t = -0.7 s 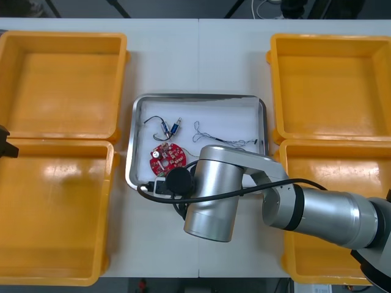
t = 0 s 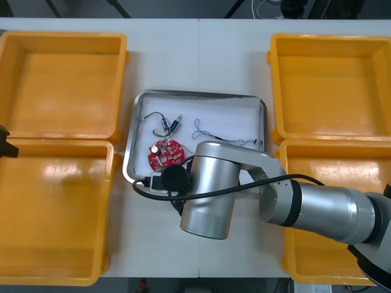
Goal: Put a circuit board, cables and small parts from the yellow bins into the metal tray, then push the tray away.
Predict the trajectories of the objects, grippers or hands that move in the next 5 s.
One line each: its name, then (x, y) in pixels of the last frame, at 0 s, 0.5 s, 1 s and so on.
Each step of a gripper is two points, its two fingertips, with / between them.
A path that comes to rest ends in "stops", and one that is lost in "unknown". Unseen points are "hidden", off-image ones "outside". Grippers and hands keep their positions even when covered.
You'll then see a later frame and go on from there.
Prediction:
metal tray: (197, 140) (195, 122) (195, 105) (197, 88) (198, 71) (199, 67) (199, 63) (200, 60) stops
round red circuit board: (166, 156) (165, 138) (166, 121) (168, 104) (170, 88) (171, 83) (171, 79) (172, 75) stops
cable with blue plugs: (165, 125) (164, 109) (164, 94) (164, 79) (165, 63) (167, 58) (169, 53) (171, 49) stops
thin dark cable: (222, 136) (221, 119) (220, 102) (220, 84) (219, 66) (220, 63) (222, 61) (223, 58) hidden hidden (223, 58)
multicoloured wire bundle: (219, 157) (218, 140) (218, 121) (219, 102) (220, 82) (221, 80) stops
robot's right gripper: (196, 190)/(197, 184) (194, 171)/(194, 165) (196, 146)/(196, 141) (196, 124)/(196, 120) (203, 107)/(203, 103) (200, 101)/(201, 97) (201, 95)/(201, 91) (194, 108)/(199, 91) (202, 110)/(212, 93) (216, 119)/(233, 106) (253, 128)/(274, 122)

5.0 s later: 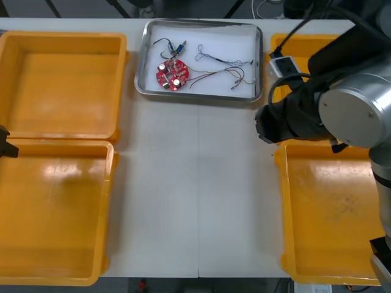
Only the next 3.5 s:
robot's right gripper: (258, 129)/(279, 124) (322, 141)/(344, 142) (361, 163)/(385, 166) (361, 174)/(386, 177) stops

